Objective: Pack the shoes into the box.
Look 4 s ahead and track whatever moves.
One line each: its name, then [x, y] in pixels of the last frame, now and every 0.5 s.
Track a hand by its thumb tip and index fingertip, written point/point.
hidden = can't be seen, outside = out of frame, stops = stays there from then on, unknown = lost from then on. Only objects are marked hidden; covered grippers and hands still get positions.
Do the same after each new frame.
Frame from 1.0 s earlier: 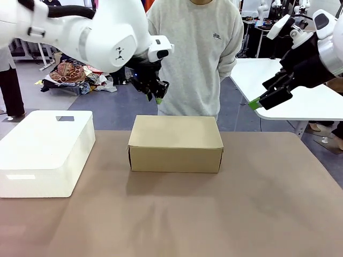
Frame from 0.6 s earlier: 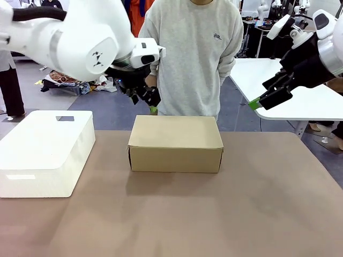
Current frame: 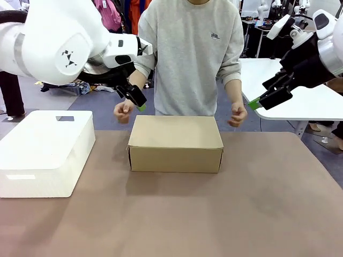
brown cardboard shoe box: [176, 143] [176, 143] [177, 142] [200, 129] [242, 108] [262, 99] [279, 92] stops
hand on the left: [126, 112]/[123, 116] [126, 127]/[126, 137] [128, 135]/[128, 148] [157, 125]/[159, 139] [210, 111]/[217, 124] [241, 106]/[253, 116] [251, 106]/[262, 113] [205, 122]/[200, 128] [204, 127]/[198, 133]
hand on the right: [234, 112]/[232, 117] [228, 130]/[227, 138] [224, 138]/[224, 148] [224, 135]/[225, 146] outside outside [257, 66]/[260, 77] outside outside

